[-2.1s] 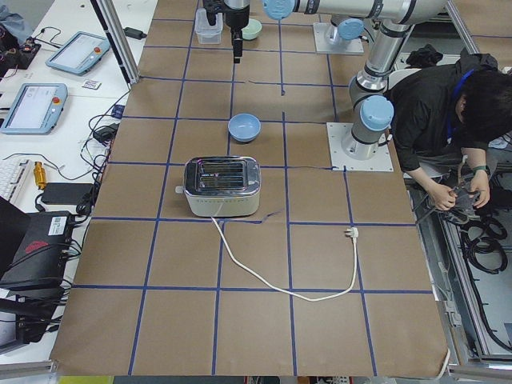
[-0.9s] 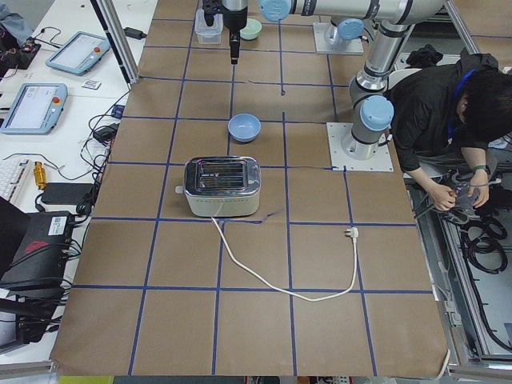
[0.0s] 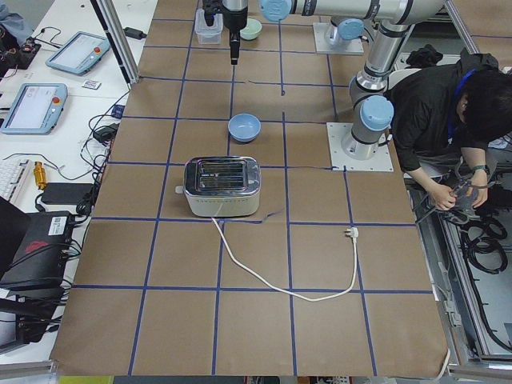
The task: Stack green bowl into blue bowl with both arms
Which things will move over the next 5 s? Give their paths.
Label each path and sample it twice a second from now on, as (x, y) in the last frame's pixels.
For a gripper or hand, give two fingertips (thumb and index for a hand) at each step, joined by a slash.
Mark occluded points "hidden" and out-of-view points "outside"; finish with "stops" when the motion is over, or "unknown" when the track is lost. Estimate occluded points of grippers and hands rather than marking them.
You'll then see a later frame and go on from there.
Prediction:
blue bowl: (244, 128) (244, 128) (244, 128) (244, 126) (241, 110) (239, 94) (237, 80) (236, 70) stops
right gripper: (234, 65)/(234, 60) (237, 90)/(237, 85) (239, 116)/(239, 110) (241, 136)/(241, 130) (240, 121)/(240, 117) (239, 107)/(239, 103) (239, 93)/(239, 90) (241, 81)/(241, 79) (241, 82)/(240, 79) (241, 83)/(240, 80) (233, 81)/(233, 77)
left gripper: outside outside outside (251, 12)/(248, 9) (254, 20)/(251, 17) (257, 29)/(254, 25) (259, 34)/(256, 30) (257, 32)/(254, 29) (257, 28)/(255, 25) (258, 23)/(255, 21) outside
hand on the right: (467, 194)/(473, 206) (466, 196)/(471, 205) (466, 197)/(469, 204) (464, 197)/(467, 204) (461, 193)/(465, 200) (457, 190)/(462, 197) (459, 189)/(465, 197) (473, 193)/(477, 203) (471, 194)/(476, 205) stops

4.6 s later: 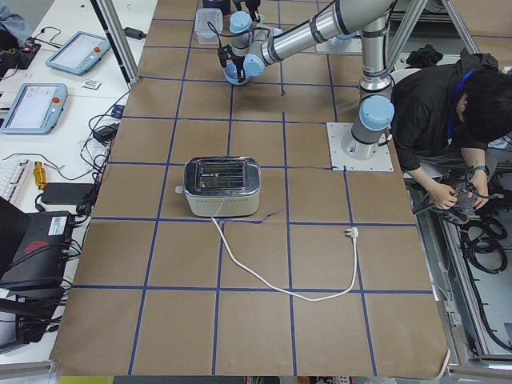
green bowl: hidden hidden hidden (234, 18) (233, 34) (233, 51) (237, 59) (239, 64) (238, 67) stops
right gripper: (241, 83)/(240, 80) (232, 81)/(232, 77) (230, 73)/(231, 69) (235, 62)/(235, 57) (234, 63)/(234, 58) (232, 67)/(233, 62) stops
left gripper: (258, 22)/(255, 20) outside outside (230, 20)/(230, 17) (229, 36)/(229, 33) (227, 54)/(228, 50) (229, 60)/(231, 56) (231, 60)/(232, 57) (231, 53)/(232, 49) (232, 46)/(233, 42) (232, 41)/(233, 36)
hand on the left: (457, 194)/(455, 203) (457, 194)/(455, 203) (458, 195)/(455, 203) (459, 196)/(454, 204) (458, 195)/(454, 204) (456, 194)/(453, 204) (452, 196)/(448, 206) (449, 192)/(445, 202) (444, 180)/(442, 190) (440, 168)/(439, 177) (440, 159)/(440, 169)
hand on the right: (470, 195)/(474, 206) (471, 196)/(474, 207) (470, 195)/(473, 207) (468, 195)/(473, 206) (462, 191)/(466, 200) (456, 188)/(458, 195) (452, 191)/(454, 198) (457, 186)/(460, 194) (471, 173)/(477, 182) (485, 159)/(495, 169) (492, 156)/(504, 166)

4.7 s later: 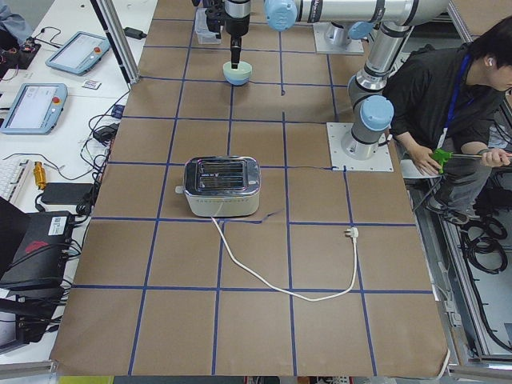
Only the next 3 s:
green-handled reacher tool: (466, 158) (468, 158) (471, 159) (474, 159) (474, 156) (473, 152) (466, 146)
left gripper: (232, 43)/(233, 38) (232, 39)/(233, 34) (232, 35)/(233, 31) (232, 32)/(233, 27) stops
hand on the left: (438, 162)/(438, 172) (441, 157)/(441, 166) (444, 151)/(443, 161) (446, 146)/(445, 156) (446, 145)/(444, 156) (444, 144)/(443, 155) (435, 141)/(434, 150)
hand on the right: (491, 154)/(502, 163) (493, 158)/(504, 169) (496, 163)/(506, 174) (498, 166)/(508, 179) (499, 162)/(508, 174) (498, 159)/(506, 170) (490, 158)/(496, 168)

